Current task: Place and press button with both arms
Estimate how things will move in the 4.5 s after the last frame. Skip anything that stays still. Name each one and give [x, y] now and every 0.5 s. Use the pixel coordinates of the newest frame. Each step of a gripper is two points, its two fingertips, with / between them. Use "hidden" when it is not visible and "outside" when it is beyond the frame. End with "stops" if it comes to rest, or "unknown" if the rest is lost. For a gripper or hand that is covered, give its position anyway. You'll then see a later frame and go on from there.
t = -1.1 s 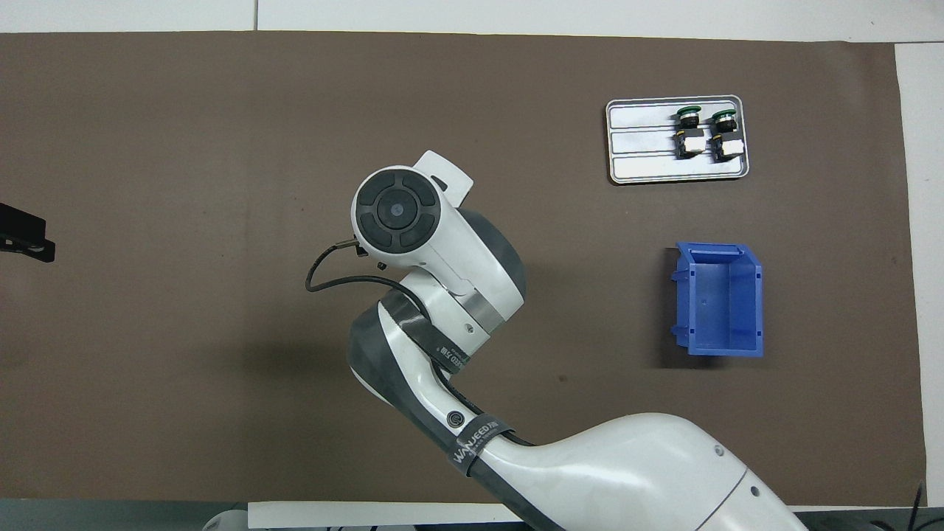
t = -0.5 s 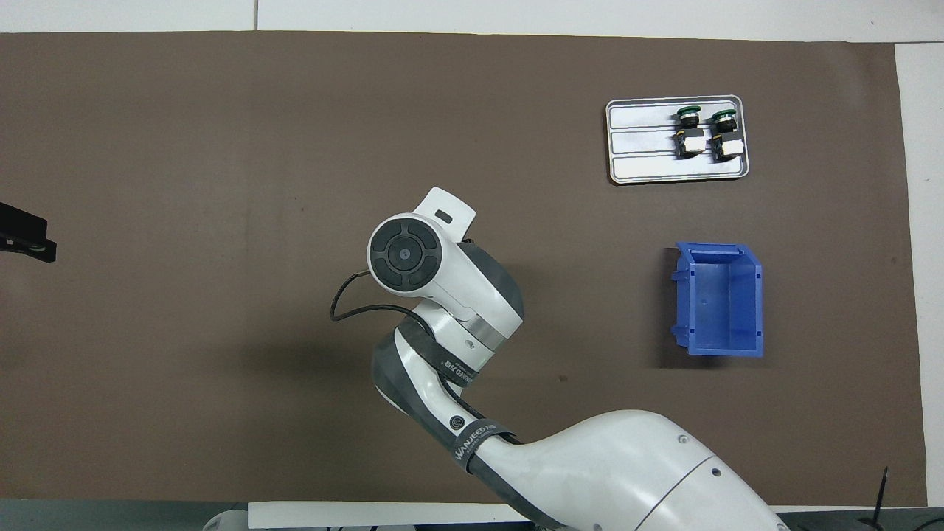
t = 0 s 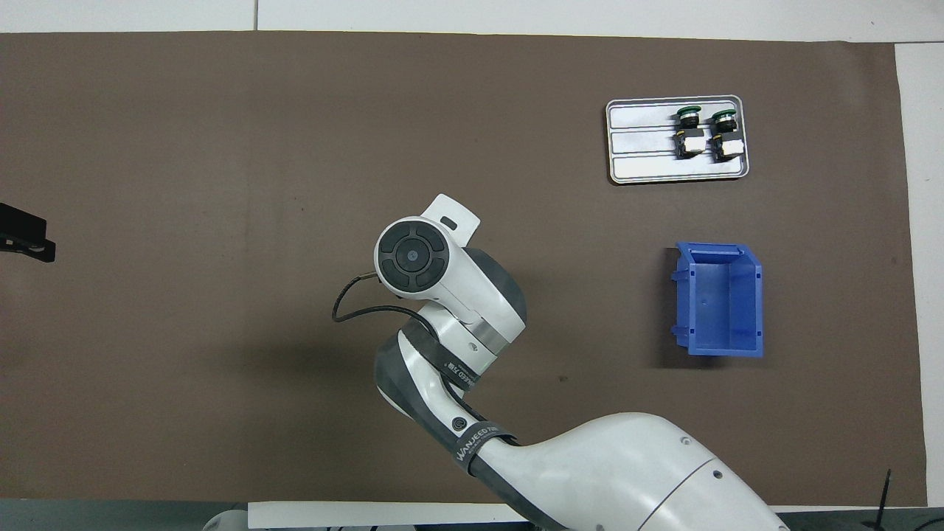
robot's right gripper: [456, 260]/[419, 267] [457, 262]/[437, 266] [592, 203]/[569, 208] [743, 253]/[720, 255] [745, 273]/[724, 276] [733, 276]/[714, 279] [737, 277]/[709, 281] [770, 265]/[722, 273] [909, 219]/[829, 232] unknown

